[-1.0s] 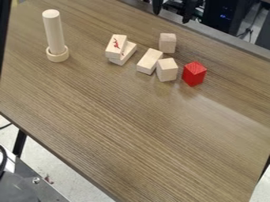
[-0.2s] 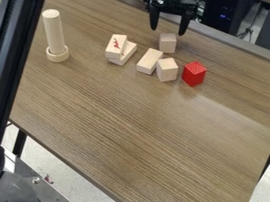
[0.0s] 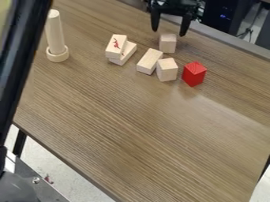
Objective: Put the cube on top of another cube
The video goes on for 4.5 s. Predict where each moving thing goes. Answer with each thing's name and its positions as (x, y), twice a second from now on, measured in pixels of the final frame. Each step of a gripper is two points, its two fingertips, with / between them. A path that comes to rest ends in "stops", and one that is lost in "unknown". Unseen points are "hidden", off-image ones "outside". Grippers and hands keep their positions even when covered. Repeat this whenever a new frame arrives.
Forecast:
plain wooden cube: (167, 43) (167, 43) (167, 43) (167, 37) (167, 31) (167, 28) (169, 40) (169, 47) (167, 52) (165, 55)
black robot gripper: (155, 31)/(182, 36) (153, 42)/(179, 47) (154, 43)/(177, 47) (155, 37)/(177, 41) (156, 31)/(177, 34) (157, 28)/(177, 32) (160, 38)/(179, 44) (159, 45)/(178, 52) (157, 49)/(176, 57) (155, 53)/(174, 61)

